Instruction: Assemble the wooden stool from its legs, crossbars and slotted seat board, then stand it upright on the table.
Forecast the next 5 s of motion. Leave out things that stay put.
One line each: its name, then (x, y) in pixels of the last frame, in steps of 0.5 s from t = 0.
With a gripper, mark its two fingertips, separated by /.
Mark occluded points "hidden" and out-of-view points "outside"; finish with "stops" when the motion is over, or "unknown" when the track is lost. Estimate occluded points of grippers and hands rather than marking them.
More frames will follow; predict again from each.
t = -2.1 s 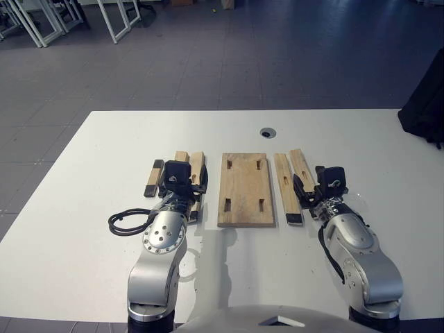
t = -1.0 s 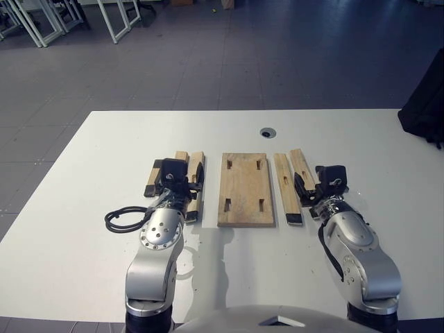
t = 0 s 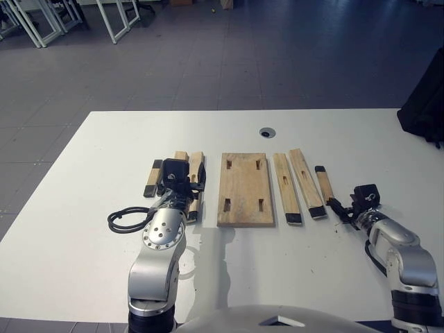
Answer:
short wooden crossbar with black ends: (325, 185) (323, 186) (327, 185) (348, 123) (241, 144) (232, 153) (233, 159) (162, 136) (165, 155) (167, 160) (167, 169)
left gripper: (162, 164)/(202, 162) (163, 162)/(202, 161) (164, 159)/(203, 158) (186, 139)/(223, 143) (225, 135)/(236, 137) (225, 130)/(233, 130) (228, 141)/(236, 142) (152, 122)/(161, 121) (159, 142)/(166, 143) (160, 148)/(168, 149) (159, 157)/(167, 158)
right gripper: (330, 198)/(357, 194) (319, 202)/(342, 197) (325, 198)/(339, 195) (345, 139)/(361, 135) (247, 162)/(258, 153) (239, 170)/(250, 162) (237, 174)/(249, 164) (253, 178)/(282, 162) stops

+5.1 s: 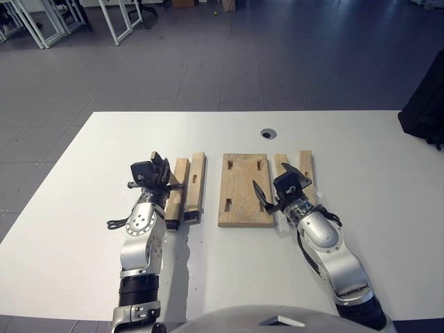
short wooden crossbar with black ends: (167, 171) (170, 171) (171, 173) (171, 174) (171, 176) (172, 176) (169, 166) (162, 146) (159, 142) (157, 144) (157, 145)
slotted wooden leg with black tip: (177, 194) (180, 196) (180, 197) (180, 198) (180, 199) (181, 198) (179, 187) (173, 168) (169, 164) (167, 167) (167, 169)
slotted wooden leg with black tip: (195, 187) (196, 187) (196, 187) (196, 187) (196, 187) (197, 183) (198, 174) (198, 171) stops
left gripper: (159, 159)/(167, 160) (155, 169)/(180, 172) (135, 92)/(160, 89) (152, 128)/(176, 126) (144, 92)/(191, 93) (155, 220)/(187, 220) (163, 195)/(184, 198) (162, 174)/(177, 176) (161, 171)/(184, 173) (162, 168)/(195, 168) (153, 191)/(182, 192)
right gripper: (253, 180)/(281, 163) (254, 178)/(283, 162) (255, 179)/(285, 163) (256, 178)/(286, 162) (258, 180)/(288, 165) (262, 186)/(293, 171) (265, 181)/(297, 169) (270, 171)/(305, 162) (270, 167)/(306, 159) (270, 169)/(306, 161) (270, 172)/(305, 165)

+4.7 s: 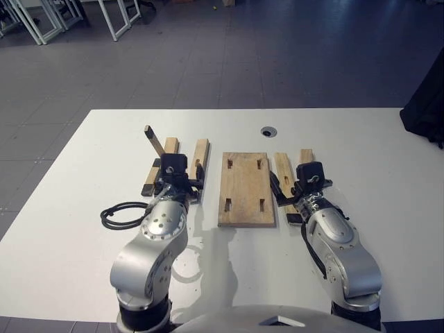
short wooden crossbar with black ends: (156, 145) (157, 146) (157, 146) (158, 146) (158, 146) (163, 111) (205, 67) (223, 46) (231, 62) (250, 54) (293, 37)
slotted wooden leg with black tip: (167, 169) (167, 169) (168, 169) (168, 169) (168, 169) (181, 138) (240, 96) (275, 71) (280, 87) (292, 88) (325, 65)
left gripper: (162, 164)/(199, 164) (147, 210)/(171, 210) (151, 202)/(174, 202) (154, 194)/(177, 195) (158, 189)/(176, 189) (170, 164)/(186, 163) (217, 138)/(229, 137) (228, 139)/(240, 141) (230, 152)/(243, 155) (228, 168)/(232, 174) (221, 185)/(236, 207)
right gripper: (270, 171)/(305, 163) (270, 173)/(305, 166) (269, 172)/(305, 164) (269, 171)/(304, 163) (268, 170)/(304, 162) (279, 146)/(314, 138) (272, 90)/(284, 87) (257, 76)/(254, 90) (245, 114)/(248, 118) (257, 108)/(258, 113) (284, 83)/(291, 90)

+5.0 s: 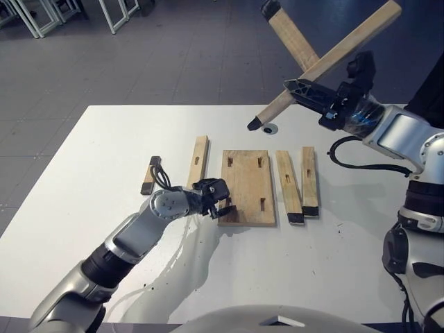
short wooden crossbar with black ends: (293, 37) (274, 99) (267, 140) (257, 157) (248, 155) (253, 153) (252, 154) (253, 153) (255, 153) stops
slotted wooden leg with black tip: (325, 65) (306, 117) (297, 155) (287, 167) (279, 160) (284, 157) (284, 158) (286, 157) (288, 155) stops
slotted wooden seat board: (246, 189) (235, 212) (230, 221) (232, 220) (233, 216) (238, 215) (239, 216) (240, 215) (243, 215) stops
left gripper: (221, 185)/(236, 207) (205, 197)/(208, 221) (199, 202)/(197, 226) (202, 201)/(199, 228) (207, 199)/(202, 229) (211, 197)/(207, 228) (211, 197)/(210, 228) (208, 193)/(216, 220) (206, 186)/(224, 210) (204, 180)/(231, 199) (197, 181)/(225, 198)
right gripper: (284, 83)/(291, 90) (275, 138)/(283, 136) (271, 173)/(279, 167) (264, 186)/(274, 176) (259, 181)/(268, 169) (264, 179)/(274, 166) (278, 199)/(285, 172) (288, 201)/(300, 179) (298, 198)/(315, 185) (307, 195)/(331, 191) (308, 196)/(330, 193)

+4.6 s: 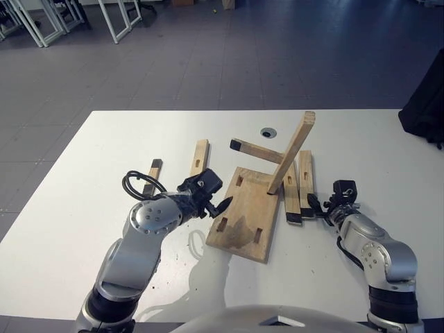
slotted wooden seat board: (246, 214) (246, 214) (246, 214) (246, 214) (264, 215) (266, 215) (266, 215) (267, 217) (268, 219) (268, 221) (271, 222)
slotted wooden leg with black tip: (307, 184) (306, 184) (306, 183) (305, 183) (364, 123) (294, 49) (198, 101) (190, 115) (182, 129) (173, 143) (198, 155)
left gripper: (203, 178)/(232, 197) (195, 181)/(223, 198) (187, 184)/(213, 199) (178, 187)/(204, 200) (207, 214)/(234, 233) (230, 137)/(239, 152) (216, 123)/(235, 128) (209, 130)/(225, 136) (202, 137)/(214, 145) (194, 144)/(204, 153) (212, 156)/(222, 167)
right gripper: (309, 194)/(334, 192) (307, 197)/(329, 194) (306, 199)/(325, 195) (305, 201)/(321, 197) (359, 146)/(379, 144) (300, 98)/(321, 86) (255, 166)/(266, 144) (266, 188)/(278, 168) (277, 211)/(290, 191) (288, 234)/(302, 215) (294, 232)/(303, 214)

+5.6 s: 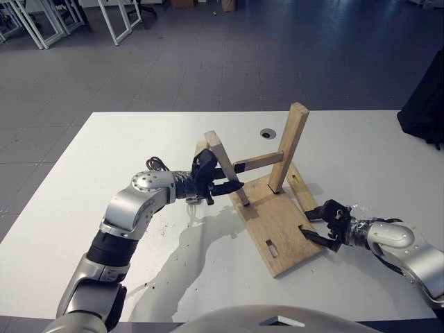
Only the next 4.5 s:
short wooden crossbar with black ends: (257, 162) (257, 161) (257, 161) (260, 162) (258, 158) (255, 157) (260, 155) (265, 153) stops
slotted wooden leg with black tip: (288, 148) (287, 147) (287, 147) (290, 145) (289, 144) (287, 145) (293, 145) (299, 146) stops
slotted wooden seat board: (274, 223) (274, 222) (273, 221) (275, 219) (271, 216) (263, 216) (263, 214) stops
slotted wooden leg with black tip: (228, 169) (227, 167) (227, 166) (230, 164) (227, 159) (222, 154) (227, 150) (233, 146) stops
left gripper: (232, 170)/(244, 184) (232, 169)/(244, 183) (232, 168)/(244, 182) (234, 166)/(246, 180) (231, 162)/(242, 176) (215, 148)/(225, 166) (192, 119)/(201, 143) (170, 91)/(178, 121) (187, 8)/(222, 21) (224, 48)/(255, 50)
right gripper: (301, 230)/(305, 212) (278, 165)/(287, 156) (256, 122)/(270, 117) (280, 157)/(293, 150) (312, 161)/(323, 153) (284, 157)/(295, 147) (274, 191)/(283, 181) (264, 225)/(270, 215) (259, 232)/(266, 222) (258, 234)/(265, 224)

